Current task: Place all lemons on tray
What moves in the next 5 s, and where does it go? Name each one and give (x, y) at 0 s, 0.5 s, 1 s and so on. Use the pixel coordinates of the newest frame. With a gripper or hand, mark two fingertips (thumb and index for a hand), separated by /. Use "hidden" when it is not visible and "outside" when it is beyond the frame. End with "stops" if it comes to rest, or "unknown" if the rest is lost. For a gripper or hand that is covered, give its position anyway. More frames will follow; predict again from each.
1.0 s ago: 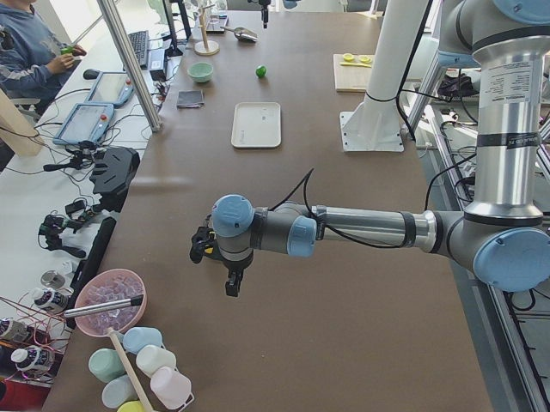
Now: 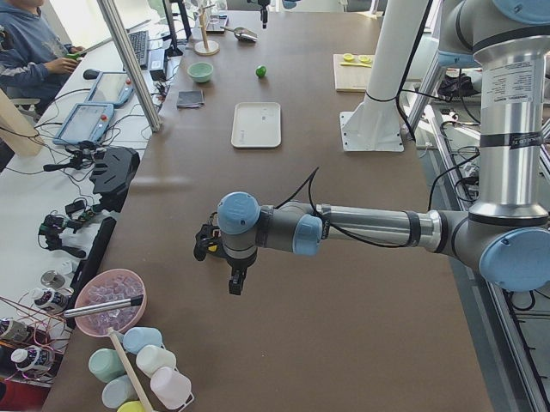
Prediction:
green lime: (260, 71) (260, 71) (260, 71) (260, 71) (260, 71) (260, 71) (260, 71) (260, 71) (260, 71) (262, 78) (265, 87)
left gripper: (235, 294)/(236, 288) (232, 291)/(234, 284) (230, 288)/(233, 281) (226, 278)/(228, 272) (221, 267)/(223, 260) (215, 254)/(216, 246) (212, 249)/(211, 239) (209, 248)/(208, 237) (207, 249)/(208, 238) (203, 248)/(208, 238) (198, 246)/(207, 237)
right gripper: (264, 27)/(266, 28) (264, 27)/(266, 28) (264, 27)/(266, 28) (261, 30)/(266, 33) (257, 34)/(265, 39) (257, 52)/(268, 56) (256, 61)/(268, 66) (254, 65)/(266, 70) (255, 68)/(265, 71) (258, 75)/(266, 78) (261, 85)/(268, 88)
hand on the left: (73, 58)/(79, 62) (70, 45)/(75, 48) (67, 32)/(72, 35) (73, 42)/(78, 45) (82, 61)/(88, 65) (82, 62)/(88, 66) (82, 62)/(88, 67) (83, 63)/(90, 68) (89, 65)/(97, 71) stops
hand on the right: (77, 50)/(85, 53) (73, 42)/(79, 45) (68, 33)/(74, 37) (62, 23)/(64, 23) (54, 13)/(52, 8) (54, 12)/(51, 6) (53, 11)/(50, 5) (54, 14)/(52, 9) (71, 38)/(74, 39) outside outside

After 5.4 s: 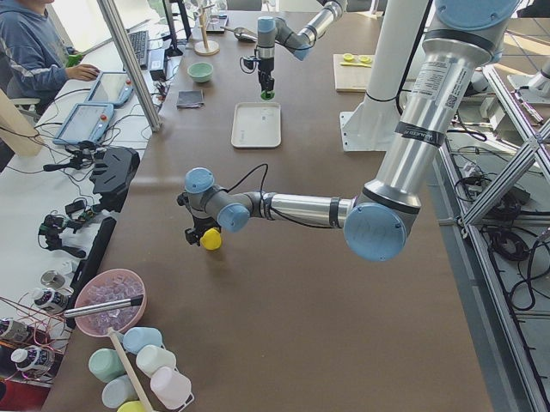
yellow lemon: (211, 239) (209, 232) (220, 190) (244, 151) hidden hidden hidden hidden hidden (260, 124) (260, 124)
green lime: (267, 94) (269, 100) (269, 106) hidden hidden hidden (268, 112) stops
left gripper: (193, 244)/(207, 237) (193, 235)/(206, 229) (207, 194)/(217, 186) (235, 156)/(241, 148) (245, 148)/(249, 142) (240, 161)/(243, 155) (235, 173)/(237, 169) (231, 211)/(232, 206) (226, 259)/(228, 253) (223, 301)/(225, 293) (225, 299)/(227, 292)
right gripper: (264, 93)/(270, 96) (266, 99)/(271, 103) (267, 104)/(271, 108) (265, 96)/(269, 100) (262, 81)/(266, 85) (261, 65)/(264, 67) (260, 48)/(262, 50) (262, 36)/(264, 38) (266, 26)/(268, 27) (269, 17)/(272, 18) (271, 17)/(273, 18)

